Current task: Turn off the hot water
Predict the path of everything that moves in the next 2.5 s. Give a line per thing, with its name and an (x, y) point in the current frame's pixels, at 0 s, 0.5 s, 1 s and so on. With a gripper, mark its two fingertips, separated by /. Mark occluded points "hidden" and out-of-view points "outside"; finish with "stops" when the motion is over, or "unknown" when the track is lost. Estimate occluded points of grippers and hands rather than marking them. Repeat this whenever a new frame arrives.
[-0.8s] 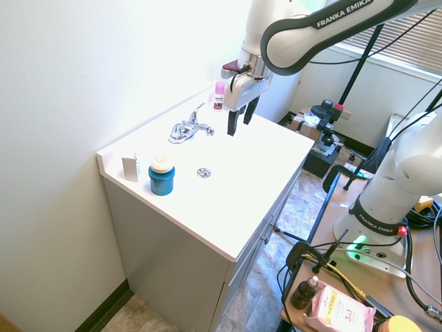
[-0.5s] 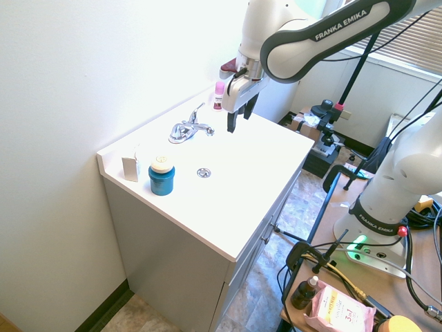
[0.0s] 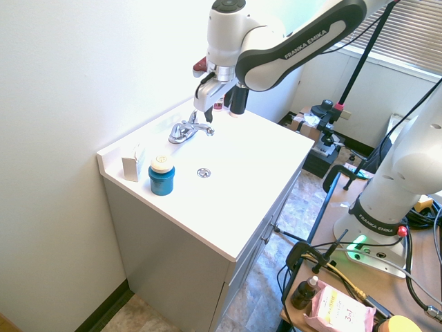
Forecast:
robot gripper: (210, 122)/(227, 107) (190, 117)/(207, 101) (188, 122)/(205, 106) (187, 127)/(203, 112) (176, 133)/(194, 117) (191, 136)/(209, 123)

